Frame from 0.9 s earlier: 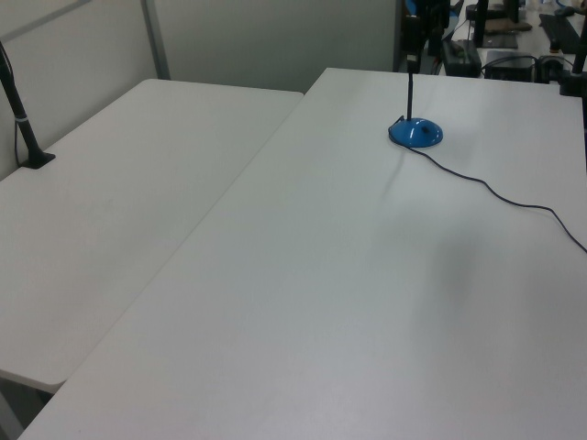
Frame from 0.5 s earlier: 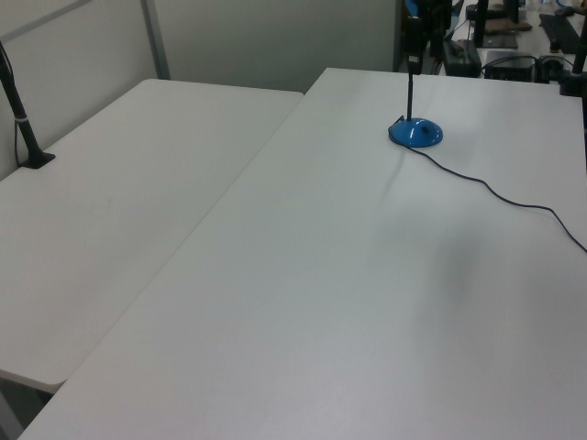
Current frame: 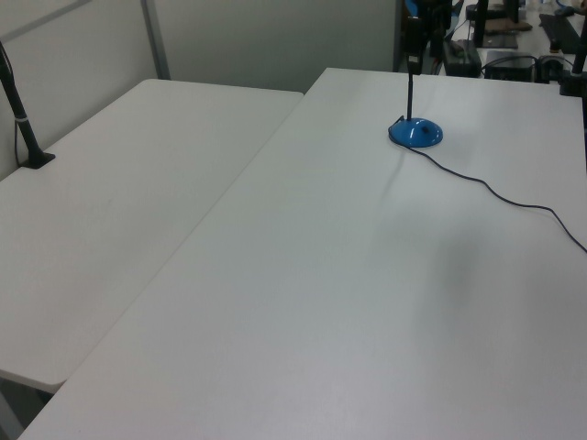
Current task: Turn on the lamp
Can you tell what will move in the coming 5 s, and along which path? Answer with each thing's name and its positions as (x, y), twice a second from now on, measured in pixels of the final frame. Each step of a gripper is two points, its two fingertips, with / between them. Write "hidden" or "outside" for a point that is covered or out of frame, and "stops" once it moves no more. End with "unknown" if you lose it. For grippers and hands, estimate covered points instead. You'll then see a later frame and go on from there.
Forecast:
gripper: (436, 57)/(418, 73) (436, 57)/(418, 73) (436, 57)/(418, 73) (439, 61)/(432, 78) (474, 56)/(468, 72) (472, 82)/(472, 82) (454, 106)/(454, 106) (435, 113)/(435, 114) (428, 121)/(428, 121) (427, 119)/(426, 120) (424, 124)/(424, 124)

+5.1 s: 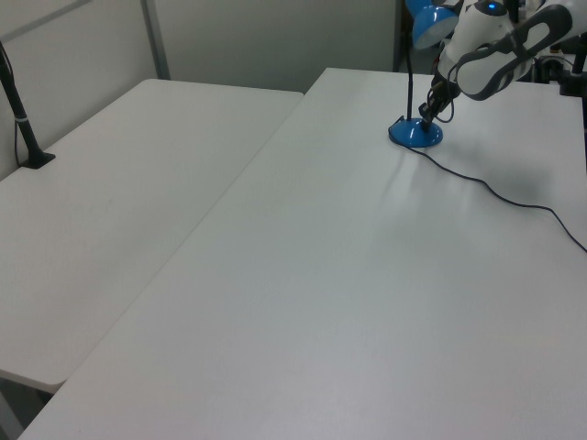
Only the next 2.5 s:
gripper: (424, 125)/(424, 125) (423, 125)/(422, 125) (422, 126)/(422, 126) (418, 129)/(418, 130) (442, 118)/(433, 129) (446, 64)/(434, 79)

